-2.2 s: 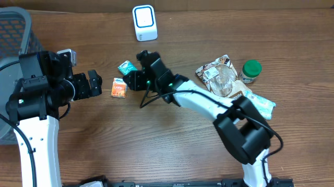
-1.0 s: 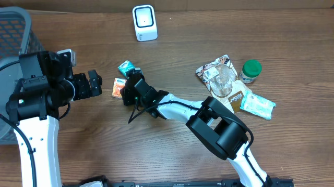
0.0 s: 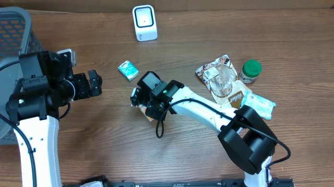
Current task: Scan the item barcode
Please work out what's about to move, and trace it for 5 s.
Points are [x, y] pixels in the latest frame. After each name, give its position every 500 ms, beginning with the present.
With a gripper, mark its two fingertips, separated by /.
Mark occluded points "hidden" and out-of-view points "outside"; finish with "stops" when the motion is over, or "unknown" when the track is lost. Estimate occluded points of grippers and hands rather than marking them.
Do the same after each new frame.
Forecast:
small orange tissue pack: [148, 111] [150, 111] [150, 111] [150, 110] [152, 108] [148, 107] [144, 105] [140, 104] stops
robot's right gripper: [153, 114]/[155, 104] [143, 106]/[151, 99] [146, 125]/[146, 125] [165, 113]/[165, 113] [172, 103]/[172, 103] [168, 114]/[168, 114] [152, 102]/[152, 102] [151, 94]/[160, 93] [142, 106]/[151, 104] [146, 108]/[154, 106] [145, 112]/[153, 111]

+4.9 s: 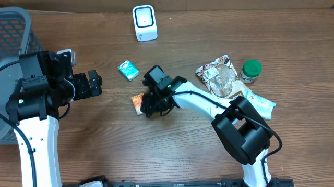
small orange tissue pack: [139, 104] [138, 103] [139, 99] [141, 96] [157, 65] [170, 55] [172, 60] [177, 68] [167, 13] [153, 4] [142, 16]
robot's right gripper: [144, 111]/[152, 109] [144, 110]/[150, 109] [146, 110]/[146, 110] [148, 100]/[149, 100] [164, 74]/[164, 74] [179, 66]/[179, 66] [177, 73]/[177, 74] [181, 76]/[181, 76] [174, 8]/[174, 8] [166, 10]/[166, 10] [154, 20]/[154, 20]

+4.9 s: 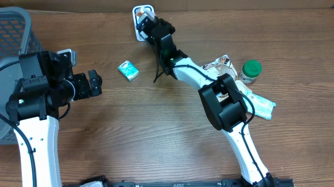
small orange tissue pack: [142, 15] [140, 18] [139, 23] [156, 20] [187, 48] [218, 76] [225, 82] hidden hidden [225, 82] [225, 82]
robot's right gripper: [156, 19]/[156, 19] [154, 20]/[154, 20] [153, 28]/[153, 28] [183, 31]/[183, 31] [220, 70]/[220, 70] [230, 87]/[234, 87] [221, 71]/[241, 73] [168, 46]/[183, 45] [135, 68]/[147, 67] [129, 73]/[139, 70] [133, 72]/[140, 70]

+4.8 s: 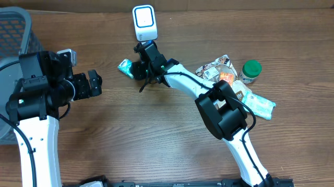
small teal tissue pack: [127, 69] [126, 70] [133, 75] [169, 49] [173, 47] [181, 48] [183, 9] hidden hidden hidden hidden
robot's right gripper: [133, 70]/[142, 68] [133, 73]/[134, 72] [142, 76]/[142, 76] [179, 53]/[179, 53] [180, 51]/[180, 51] [193, 59]/[193, 59] [179, 3]/[179, 3] [160, 7]/[160, 7] [156, 11]/[156, 11] [151, 15]/[151, 15] [152, 20]/[152, 19]

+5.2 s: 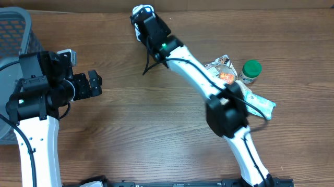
small teal tissue pack: hidden hidden [245, 94] [251, 98] [254, 100] stops
robot's right gripper: [154, 26]/[155, 26] [219, 44]/[220, 44] [236, 77]/[243, 78] [228, 79]/[248, 81] [226, 73]/[261, 75] [260, 103]/[297, 105] [263, 85]/[302, 88] [252, 80]/[287, 78] [235, 100]/[263, 95] [232, 105]/[259, 99] [229, 108]/[255, 103]

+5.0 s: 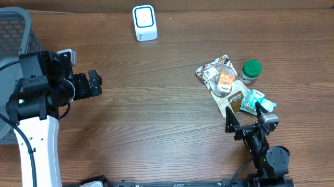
robot's left gripper: [73, 86]/[101, 79] [73, 86]/[101, 79] [73, 86]/[101, 79] [65, 79]/[98, 77] [87, 91]/[118, 98] [92, 104]/[122, 110] [93, 107]/[121, 112] stops

